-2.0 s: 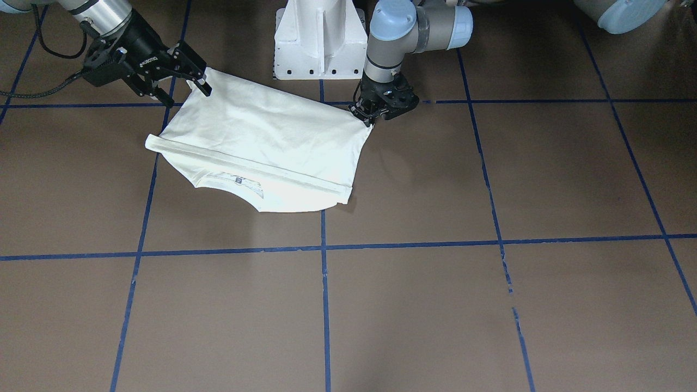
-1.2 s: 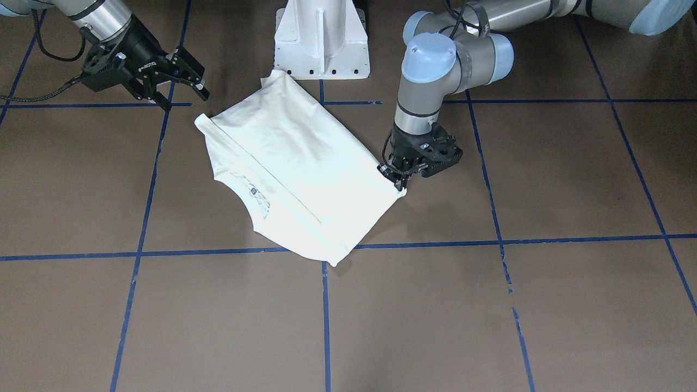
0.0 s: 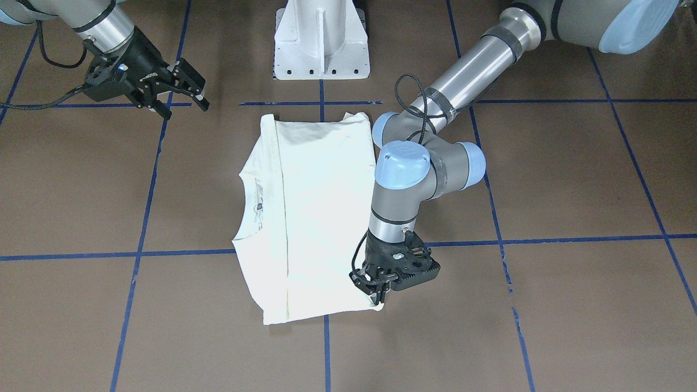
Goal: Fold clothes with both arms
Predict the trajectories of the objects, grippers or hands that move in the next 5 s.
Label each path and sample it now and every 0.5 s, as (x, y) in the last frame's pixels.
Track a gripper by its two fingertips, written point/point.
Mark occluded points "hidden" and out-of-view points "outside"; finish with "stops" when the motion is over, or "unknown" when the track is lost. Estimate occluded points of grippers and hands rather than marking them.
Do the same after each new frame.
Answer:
robot's left gripper: (376, 301)/(374, 302) (412, 307)/(383, 318) (438, 224)/(396, 234) (430, 150)/(388, 153) (433, 137)/(393, 139) (432, 136)/(392, 139) (430, 135)/(389, 138) (424, 132)/(383, 134) stops
robot's right gripper: (207, 109)/(172, 118) (214, 119)/(179, 126) (242, 124)/(202, 128) (279, 128)/(241, 130) (288, 133)/(253, 135) (280, 136)/(245, 136) (267, 142)/(231, 142) (236, 154)/(198, 153) (241, 152)/(200, 153) (279, 171)/(239, 174) (274, 179)/(236, 181)

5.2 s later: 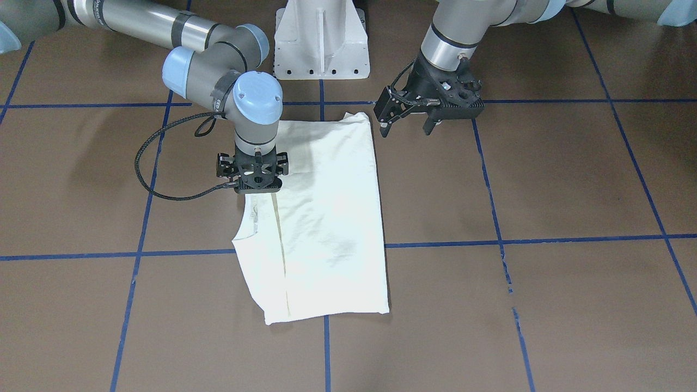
robot's left gripper: (423, 134)/(383, 136) (421, 133)/(381, 135) (415, 130)/(375, 131) (402, 121)/(364, 123) (370, 97)/(338, 104) (371, 109)/(343, 120) (372, 118)/(347, 128) (365, 124)/(354, 128) (357, 122)/(356, 123) stops
robot's right gripper: (271, 179)/(234, 181) (259, 185)/(221, 187) (215, 199)/(173, 202) (238, 184)/(195, 192) (247, 159)/(205, 168) (246, 156)/(204, 164) (246, 156)/(204, 163) (247, 156)/(205, 163) (247, 155)/(205, 161) (266, 142)/(229, 141) (287, 127)/(256, 118)

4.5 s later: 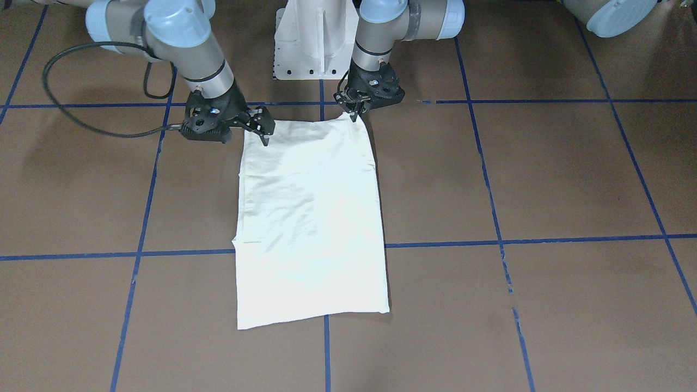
white T-shirt: (310, 220) (310, 220) (310, 220) (310, 220) (310, 220) (309, 219) (309, 214) (309, 204) (310, 201) stops
robot's left gripper: (355, 120)/(353, 120) (355, 122)/(353, 122) (354, 122)/(352, 122) (354, 122)/(352, 122) (354, 122)/(352, 123) (354, 122)/(352, 123) (354, 123)/(352, 123) (359, 109)/(357, 109) (361, 76)/(359, 76) (364, 85)/(362, 85) (368, 170)/(366, 170)
robot's right gripper: (266, 142)/(229, 141) (287, 127)/(256, 118) (279, 134)/(249, 121) (275, 136)/(246, 122) (273, 135)/(252, 125) (271, 134)/(259, 128) (270, 132)/(267, 131) (274, 115)/(272, 114) (276, 84)/(274, 83) (275, 115)/(273, 115) (273, 185)/(271, 184)

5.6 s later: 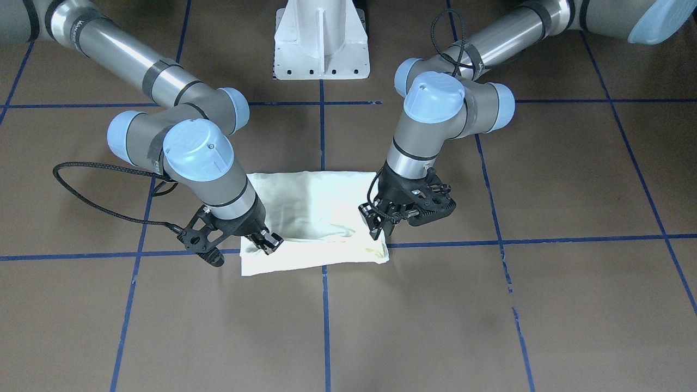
robot's left gripper: (383, 233)/(375, 236) (393, 233)/(358, 240) (390, 210)/(359, 212) (373, 192)/(344, 193) (365, 173)/(336, 173) (378, 154)/(350, 151) (479, 163)/(446, 154) (667, 188)/(616, 179) outside outside outside
robot's right gripper: (269, 249)/(264, 245) (267, 266)/(239, 247) (223, 281)/(186, 264) (194, 289)/(155, 275) (194, 290)/(154, 276) (192, 291)/(151, 278) (115, 280)/(67, 276) outside outside outside outside

